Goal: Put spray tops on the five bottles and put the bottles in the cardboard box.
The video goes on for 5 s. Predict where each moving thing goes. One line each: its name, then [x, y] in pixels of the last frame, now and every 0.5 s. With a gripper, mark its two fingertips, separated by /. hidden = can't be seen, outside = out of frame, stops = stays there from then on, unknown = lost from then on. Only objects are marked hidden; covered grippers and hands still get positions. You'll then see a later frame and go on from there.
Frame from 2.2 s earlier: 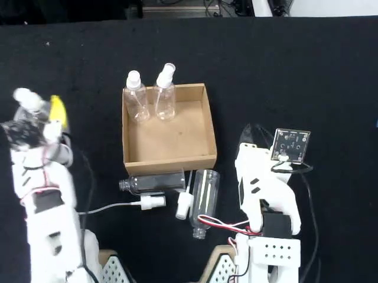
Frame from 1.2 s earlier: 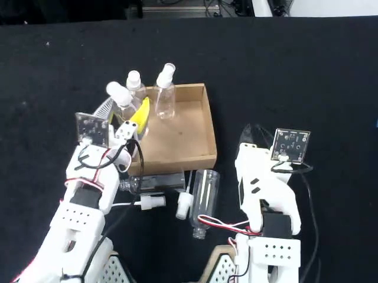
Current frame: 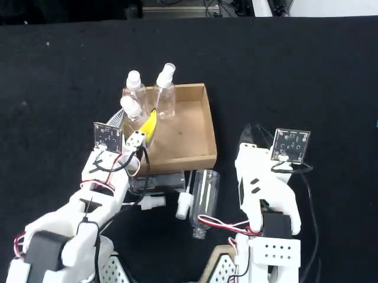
left gripper: [126, 107]/[155, 109] [129, 111]/[156, 114] [129, 111]/[156, 113] [128, 109]/[157, 111] [126, 101]/[157, 104] [124, 94]/[157, 97] [113, 85]/[149, 88] [66, 70]/[107, 67] [0, 123]/[11, 107] [3, 137]/[19, 122] [6, 152]/[27, 137]
right gripper: [249, 124]/[258, 124] [249, 124]/[258, 124] [249, 124]/[258, 124] [249, 124]/[258, 124] [249, 124]/[258, 124] [249, 124]/[258, 124] [249, 124]/[258, 124] [249, 124]/[258, 124] [249, 124]/[258, 124] [211, 149]/[218, 144] [173, 175]/[179, 164]

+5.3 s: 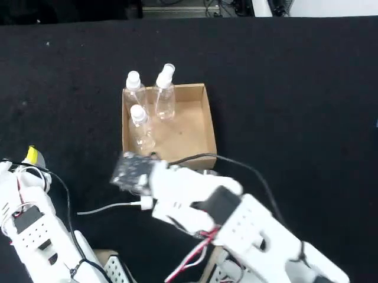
white spray top with tube: [137, 203] [137, 203] [137, 203] [137, 203] [137, 207] [137, 210] [137, 213] [137, 215] stops
right gripper: [150, 190]/[155, 176] [150, 197]/[155, 171] [154, 193]/[158, 168] [158, 196]/[162, 170] [158, 196]/[162, 172] [158, 196]/[161, 174] [172, 189]/[178, 169] [206, 169]/[221, 153] [241, 150]/[264, 136] [270, 157]/[292, 148] [299, 164]/[321, 159]

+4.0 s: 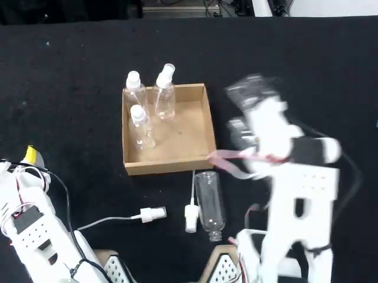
clear plastic bottle: [252, 144] hidden hidden hidden hidden hidden [330, 157] [351, 174] [355, 179] stops
left gripper: [8, 160]/[30, 145] [8, 160]/[30, 145] [8, 160]/[30, 145] [13, 160]/[35, 146] [24, 158]/[48, 149] [36, 156]/[61, 153] [77, 174]/[92, 183] [136, 205]/[137, 228] [147, 207]/[150, 230] [145, 208]/[148, 229] [141, 212]/[141, 230]
right gripper: [241, 150]/[264, 136] [270, 157]/[292, 148] [299, 164]/[321, 159] [315, 166]/[337, 164] [312, 160]/[335, 157] [308, 154]/[333, 151] [319, 158]/[344, 156] [339, 171]/[366, 171] [343, 176]/[369, 175] stops

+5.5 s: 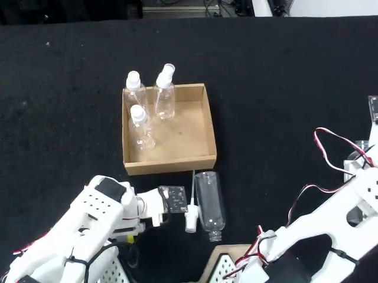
clear plastic bottle: [358, 183] [360, 178] [305, 135] [268, 126] [238, 128] [207, 129] [213, 128] [228, 125] [257, 124] [306, 129] [347, 149]
white spray top with tube: hidden hidden hidden hidden hidden [175, 38] [173, 67] [171, 105] [169, 134] [168, 133] hidden
left gripper: [136, 216]/[133, 231] [131, 209]/[129, 220] [83, 156]/[89, 164] [96, 109]/[109, 115] [127, 67]/[147, 71] [157, 24]/[184, 28] [147, 25]/[172, 28] [126, 38]/[147, 40] [86, 51]/[106, 50] [155, 91]/[171, 97] [195, 118]/[213, 131]
right gripper: [346, 180]/[372, 179] [348, 174]/[374, 173] [290, 129]/[320, 132] [250, 120]/[282, 118] [218, 121]/[250, 114] [187, 122]/[219, 109] [193, 122]/[226, 108] [208, 120]/[243, 108] [236, 119]/[276, 112] [290, 125]/[322, 127] [335, 143]/[361, 151]

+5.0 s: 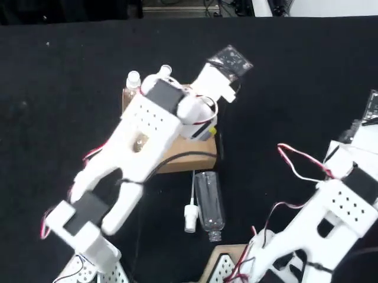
clear plastic bottle: [347, 149] [345, 150] [342, 152] [342, 152] [342, 152] [342, 152] [342, 152] [342, 152] [342, 152] [330, 136] [273, 104]
left gripper: [195, 118]/[213, 131] [187, 117]/[205, 130] [180, 116]/[197, 129] [177, 113]/[196, 124] [175, 117]/[193, 129] [173, 121]/[189, 132] [176, 122]/[190, 132] [183, 124]/[191, 131] [191, 106]/[199, 113] [215, 58]/[225, 65] [194, 17]/[212, 19]
right gripper: [335, 143]/[361, 151] [333, 145]/[358, 153] [330, 147]/[355, 155] [330, 147]/[355, 155] [330, 147]/[355, 155] [330, 147]/[355, 155] [330, 147]/[355, 155] [330, 147]/[355, 155] [330, 147]/[355, 155] [318, 130]/[344, 136] [257, 98]/[289, 100]

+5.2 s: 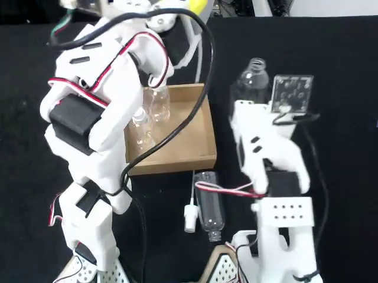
clear plastic bottle: [250, 91] [223, 96] [223, 96] [223, 96] [222, 96] [259, 97] [306, 97] [352, 98] [351, 109] [350, 115] [348, 116]
white spray top with tube: [198, 15] [222, 5] hidden hidden [220, 24] [262, 38] [315, 56] [368, 74] [366, 85] [365, 93] [363, 95]
left gripper: [186, 0]/[207, 0] [208, 0]/[229, 0] [216, 0]/[236, 0] [217, 0]/[238, 0] [216, 0]/[238, 0] [154, 1]/[173, 0] [77, 1]/[92, 0] [0, 2]/[12, 0] [6, 50]/[27, 44] [18, 93]/[45, 86] [31, 114]/[59, 109]
right gripper: [233, 85]/[267, 86] [204, 86]/[239, 83] [204, 86]/[239, 83] [203, 86]/[239, 83] [203, 86]/[238, 83] [241, 86]/[275, 88] [288, 86]/[321, 93] [336, 85]/[367, 98] [336, 98]/[364, 111] [336, 105]/[362, 118] [335, 104]/[360, 117]

